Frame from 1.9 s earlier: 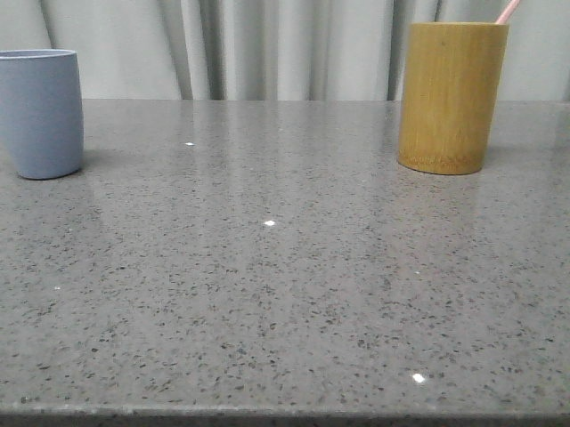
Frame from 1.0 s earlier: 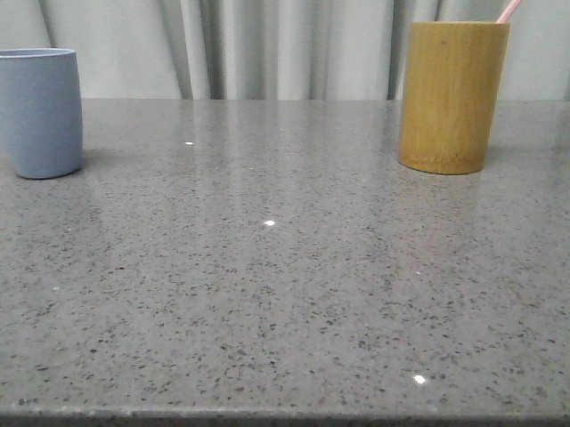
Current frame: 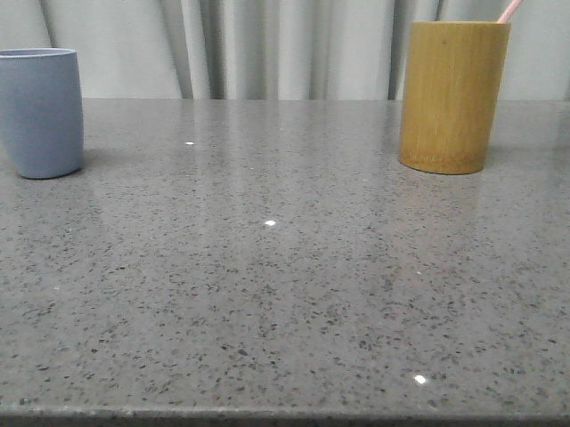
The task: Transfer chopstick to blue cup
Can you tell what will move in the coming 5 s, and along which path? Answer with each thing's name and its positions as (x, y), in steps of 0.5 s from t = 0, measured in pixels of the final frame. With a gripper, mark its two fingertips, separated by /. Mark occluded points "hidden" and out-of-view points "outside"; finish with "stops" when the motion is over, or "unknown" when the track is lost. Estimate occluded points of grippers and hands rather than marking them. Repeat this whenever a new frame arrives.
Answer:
blue cup: (39, 113) (39, 113) (39, 113) (39, 113) (41, 111) (59, 83) (78, 56) (143, 71) (219, 97) (246, 112) (244, 115)
left gripper: outside outside outside outside (1, 52)/(36, 43) (10, 33)/(35, 24) (19, 14)/(34, 6) (89, 33)/(103, 25) (173, 62)/(190, 53) (207, 77)/(227, 69) (194, 65)/(242, 57)

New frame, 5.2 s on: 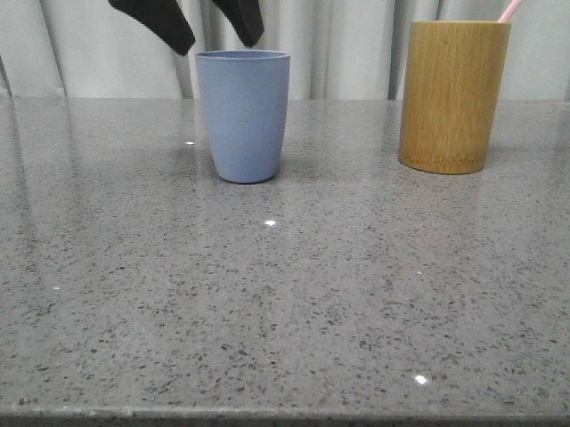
pink chopstick: (492, 38) (492, 38) (492, 38) (492, 38) (492, 38) (492, 38) (492, 38) (492, 38) (496, 37) (497, 22) (479, 4)
bamboo holder: (452, 97) (452, 97) (452, 97) (452, 97) (452, 97) (452, 97) (452, 97) (452, 97) (457, 97) (471, 97) (468, 97)

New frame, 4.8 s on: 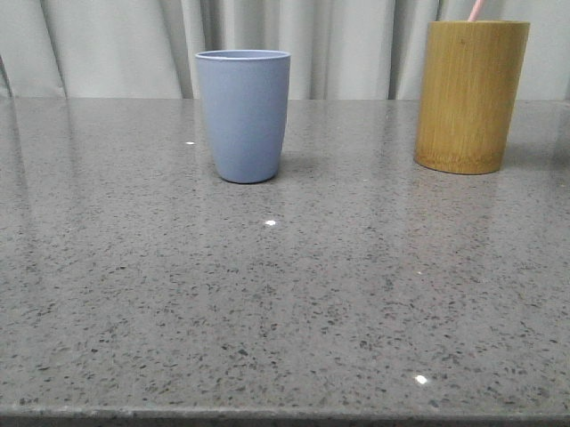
pink chopstick: (479, 4) hidden (248, 21) (254, 35) (259, 46) stops

